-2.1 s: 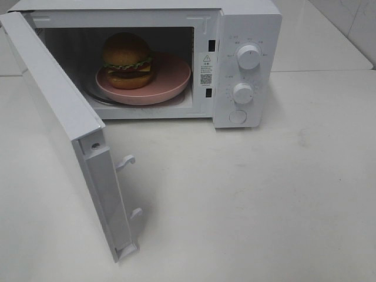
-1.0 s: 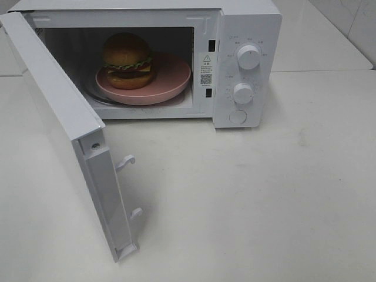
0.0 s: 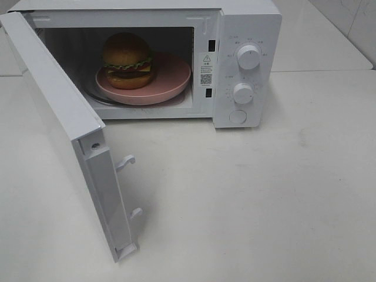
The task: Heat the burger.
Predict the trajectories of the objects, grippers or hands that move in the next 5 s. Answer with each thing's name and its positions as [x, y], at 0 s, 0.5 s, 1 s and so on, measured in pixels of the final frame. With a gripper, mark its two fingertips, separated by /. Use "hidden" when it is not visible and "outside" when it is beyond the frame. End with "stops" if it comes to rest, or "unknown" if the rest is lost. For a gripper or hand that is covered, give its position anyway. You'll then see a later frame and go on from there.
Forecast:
white microwave door: [66, 125] [66, 125] [66, 125] [66, 125] [66, 125] [66, 125] [66, 125] [66, 125] [73, 123] [110, 100] [115, 88]
left gripper: outside outside outside outside outside outside outside outside [38, 98]/[41, 101] [63, 78]/[67, 81] [96, 68]/[100, 71]

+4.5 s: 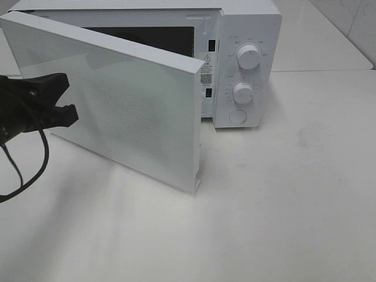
white microwave door: [110, 100] [115, 88] [120, 76] [121, 72] stops
left gripper: [63, 78]/[67, 81] [96, 68]/[100, 71] [129, 59]/[134, 61] [164, 58]/[169, 60] [162, 69]/[167, 72] [139, 110]/[140, 114] [115, 150]/[113, 156] outside outside outside outside

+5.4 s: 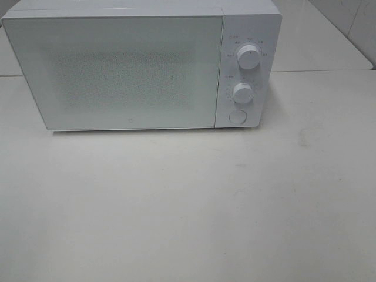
right gripper: outside outside outside outside outside outside outside [357, 41]/[362, 37] [345, 59]/[350, 55] [320, 83]/[325, 81] [280, 105]/[284, 104]

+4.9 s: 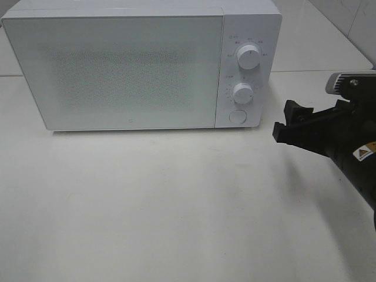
right gripper: [287, 106]/[291, 105] [251, 101]/[256, 100] [240, 98]/[253, 97] [231, 94]/[251, 94] [225, 87]/[257, 87] [225, 90]/[258, 90] [231, 91]/[254, 92] [233, 89]/[252, 94] [235, 87]/[251, 96] [238, 86]/[248, 98] [241, 84]/[245, 101]

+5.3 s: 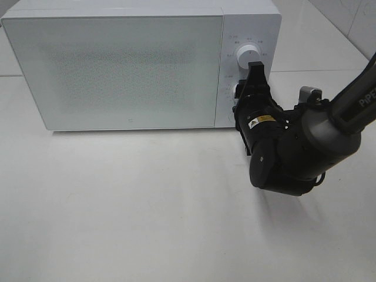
right gripper: [243, 83]/[243, 102] [246, 84]/[239, 102] [246, 84]/[239, 102] [243, 82]/[239, 106] [235, 79]/[238, 118] [216, 111]/[229, 117] [205, 164]/[218, 139] [227, 204]/[235, 171] [283, 227]/[291, 190] [350, 228]/[361, 215] outside

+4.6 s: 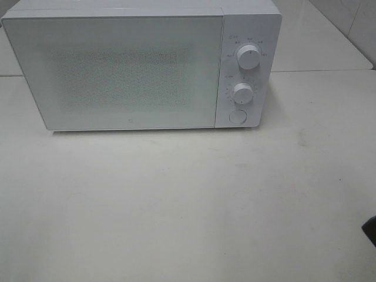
right gripper: [363, 228]/[375, 220] outside outside outside outside outside outside [341, 76]/[345, 70] [331, 88]/[336, 82] [311, 110]/[316, 106] [279, 124]/[283, 121]

